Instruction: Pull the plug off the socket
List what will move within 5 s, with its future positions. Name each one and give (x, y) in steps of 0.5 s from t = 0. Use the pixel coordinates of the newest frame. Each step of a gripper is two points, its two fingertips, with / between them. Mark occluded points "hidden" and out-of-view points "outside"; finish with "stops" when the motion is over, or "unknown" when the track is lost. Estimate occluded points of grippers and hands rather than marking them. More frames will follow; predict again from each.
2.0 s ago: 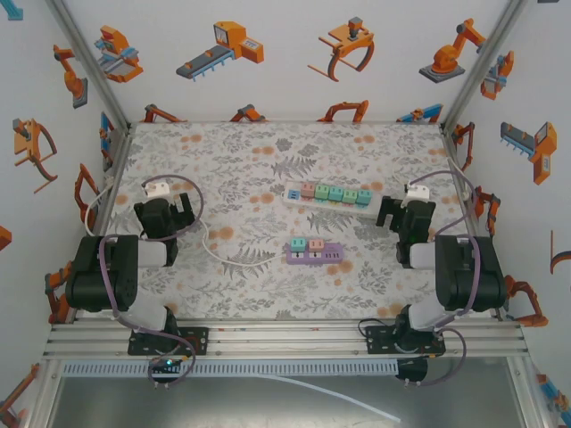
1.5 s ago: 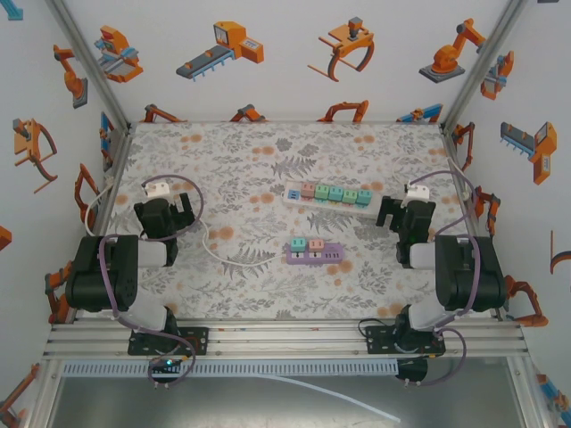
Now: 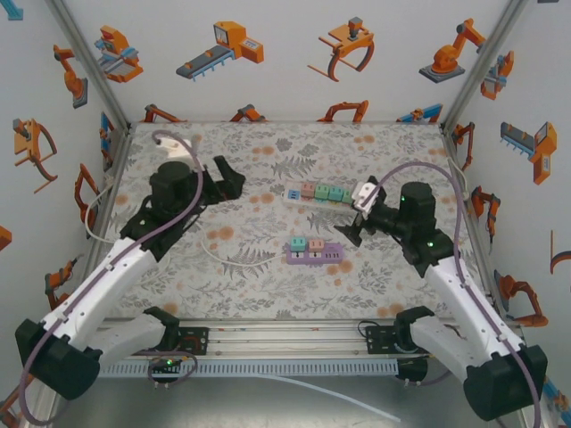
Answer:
pink plug: (316, 244) (316, 244) (316, 244) (316, 244) (317, 244) (317, 238) (317, 229) (325, 235) (334, 264) (338, 278) (340, 281)
robot's left gripper: (206, 167)/(236, 163) (257, 225)/(281, 226) (272, 238)/(289, 239) (278, 240)/(291, 241) (281, 240)/(293, 241) (280, 241)/(292, 241) (275, 239)/(289, 239) (276, 224)/(295, 228) (284, 221)/(304, 242) (291, 245)/(305, 269) (287, 238)/(304, 262)
robot's right gripper: (331, 218)/(348, 188) (314, 251)/(316, 223) (307, 247)/(307, 231) (305, 246)/(305, 235) (304, 245)/(304, 236) (304, 246)/(304, 236) (304, 236)/(305, 226) (331, 206)/(338, 204) (347, 247)/(352, 252) (345, 261)/(351, 267) (351, 264)/(360, 274)

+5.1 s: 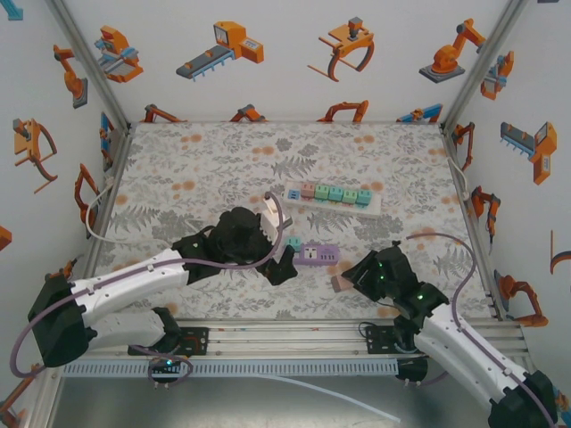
teal plug: (293, 244) (293, 244) (293, 244) (293, 244) (292, 244) (292, 244) (291, 241) (290, 236) (294, 240) (302, 256) (311, 272)
robot's left gripper: (284, 237)/(302, 261) (270, 226)/(295, 244) (248, 227)/(276, 231) (253, 239)/(280, 237) (257, 242)/(283, 240) (264, 240)/(284, 239) (265, 241)/(283, 240) (265, 241)/(283, 240) (260, 238)/(278, 237) (256, 216)/(274, 226) (257, 241)/(273, 270)
robot's right gripper: (354, 263)/(364, 273) (355, 226)/(368, 228) (313, 222)/(321, 205) (291, 242)/(291, 225) (286, 249)/(285, 237) (285, 246)/(285, 236) (284, 245)/(284, 236) (283, 240)/(283, 230) (286, 228)/(289, 218) (315, 225)/(320, 220) (313, 257)/(319, 258)

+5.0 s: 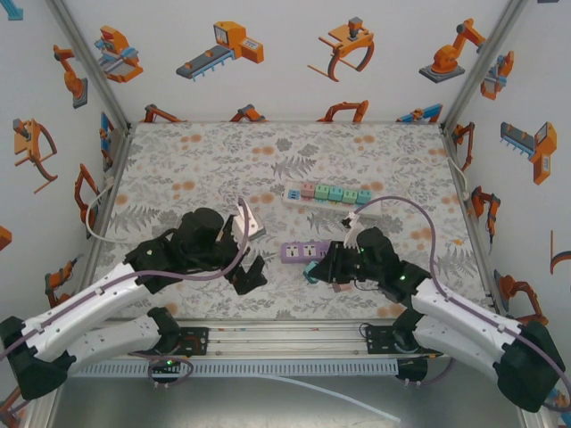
white power strip: (332, 200) (332, 200) (332, 200) (332, 200) (332, 200) (330, 200) (328, 201) (320, 203) (295, 212) stops
teal plug: (311, 272) (304, 284) stops
teal plug: (364, 197) (364, 197) (364, 197) hidden (364, 197) (362, 198) (359, 199) (352, 202) (327, 210) stops
green plug: (350, 195) (350, 195) (350, 195) (350, 195) (350, 195) (348, 196) (345, 197) (337, 200) (312, 209) stops
teal plug: (335, 193) (335, 193) (335, 193) (335, 193) (335, 193) (334, 194) (331, 195) (323, 197) (298, 207) stops
green plug: (321, 192) (321, 192) (321, 192) (321, 192) (321, 192) (319, 192) (316, 192) (309, 195) (284, 206) stops
pink plug: (308, 190) (308, 190) (308, 190) (308, 190) (308, 190) (306, 190) (303, 190) (295, 193) (269, 205) stops
robot's left gripper: (257, 240)/(273, 269) (263, 257)/(271, 291) (261, 243)/(274, 276) (255, 194)/(281, 215) (241, 161)/(267, 153) (267, 182)/(285, 176) (274, 189)/(292, 183) (265, 202)/(282, 196) (238, 197)/(258, 190) (230, 195)/(250, 188) (236, 197)/(255, 192)
robot's right gripper: (313, 257)/(319, 258) (302, 270)/(309, 270) (303, 267)/(319, 266) (329, 196)/(349, 201) (374, 168)/(388, 182) (375, 178)/(389, 189) (381, 185)/(396, 197) (361, 184)/(373, 192) (335, 190)/(350, 196) (350, 154)/(368, 152) (328, 201)/(336, 181)

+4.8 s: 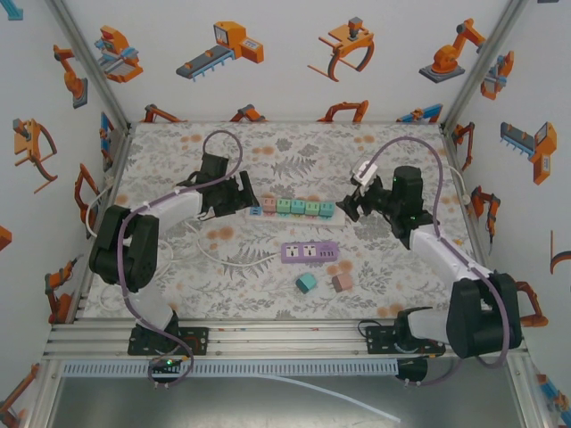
teal plug: (327, 210) (327, 210) (327, 211) (327, 211) (327, 212) (324, 200) (330, 210) (343, 238) (352, 259) stops
robot's left gripper: (235, 198)/(254, 192) (236, 201)/(256, 197) (235, 201)/(255, 197) (236, 200)/(256, 197) (241, 196)/(261, 194) (241, 195)/(260, 193) (230, 181)/(252, 178) (249, 177)/(271, 186) (274, 235)/(278, 271) (282, 238)/(285, 274) (269, 224)/(281, 258)
robot's right gripper: (335, 193)/(348, 175) (319, 206)/(322, 187) (318, 215)/(319, 203) (317, 211)/(318, 202) (318, 211)/(318, 203) (318, 204)/(319, 195) (330, 170)/(337, 164) (361, 200)/(368, 203) (354, 246)/(360, 252) (353, 244)/(363, 253) (370, 233)/(385, 243)

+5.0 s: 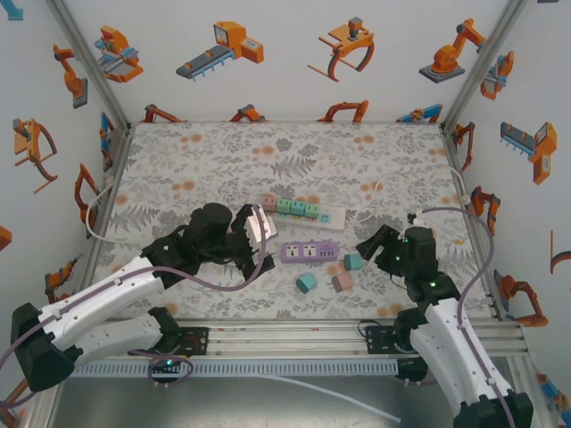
green plug: (312, 210) (312, 210) (312, 210) (312, 210) (312, 210) (312, 208) (313, 205) (314, 202) (316, 191) (341, 194) (354, 217)
robot's left gripper: (270, 224)/(282, 259) (229, 187)/(258, 207) (215, 174)/(244, 171) (230, 184)/(253, 177) (233, 194)/(253, 189) (237, 196)/(253, 191) (237, 197)/(253, 192) (237, 197)/(253, 194) (232, 203)/(251, 200) (244, 185)/(264, 188) (288, 211)/(296, 236)
robot's right gripper: (369, 234)/(384, 243) (352, 202)/(372, 192) (310, 183)/(322, 159) (302, 205)/(307, 185) (301, 206)/(304, 194) (299, 203)/(302, 195) (299, 201)/(301, 193) (299, 194)/(302, 185) (305, 176)/(311, 169) (351, 163)/(358, 164) (366, 199)/(370, 204)

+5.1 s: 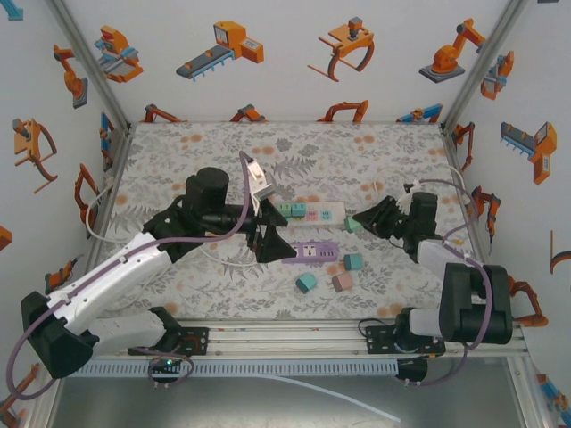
green plug: (353, 223) (351, 238) stops
robot's left gripper: (291, 211)/(298, 240) (289, 209)/(299, 238) (286, 208)/(300, 235) (270, 190)/(293, 212) (225, 181)/(253, 178) (216, 196)/(244, 188) (225, 206)/(249, 200) (231, 208)/(254, 203) stops
robot's right gripper: (364, 205)/(368, 210) (361, 220)/(365, 226) (365, 221)/(374, 230) (377, 191)/(391, 194) (324, 188)/(338, 166) (298, 196)/(303, 173) (289, 211)/(291, 192) (288, 214)/(289, 200) (287, 212)/(287, 203) (287, 209)/(288, 201) (287, 205)/(288, 196)

